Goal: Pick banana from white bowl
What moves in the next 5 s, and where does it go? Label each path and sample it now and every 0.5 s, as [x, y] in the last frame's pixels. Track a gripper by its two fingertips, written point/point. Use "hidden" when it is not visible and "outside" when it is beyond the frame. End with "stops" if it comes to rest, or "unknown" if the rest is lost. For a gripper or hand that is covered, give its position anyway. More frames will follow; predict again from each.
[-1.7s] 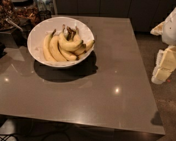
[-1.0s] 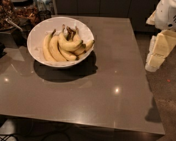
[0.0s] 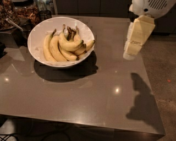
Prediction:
robot gripper: [128, 58]/[130, 10] [120, 55]/[121, 7] [108, 55]/[109, 7] [94, 55]/[95, 7] [80, 55]/[82, 7] [68, 45]/[73, 2] [62, 41]/[72, 3] [60, 40]/[72, 9] [60, 40]/[73, 17] [60, 42]/[73, 23] [57, 48]/[73, 25]

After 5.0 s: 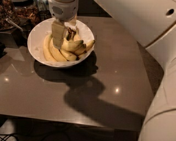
yellow banana: [68, 43] [68, 43] [68, 43] [68, 43] [68, 43] [68, 42] [67, 40] [68, 32] [67, 30] [65, 32] [64, 36]
robot gripper: [57, 48]/[73, 25] [59, 49]/[72, 30] [61, 50]/[71, 35] [62, 51]/[71, 40] [64, 52]/[71, 42] [65, 52]/[71, 42] [65, 51]/[71, 40] [69, 43]/[75, 33] [69, 42]/[75, 31] [68, 44]/[73, 33] [66, 49]/[71, 37]

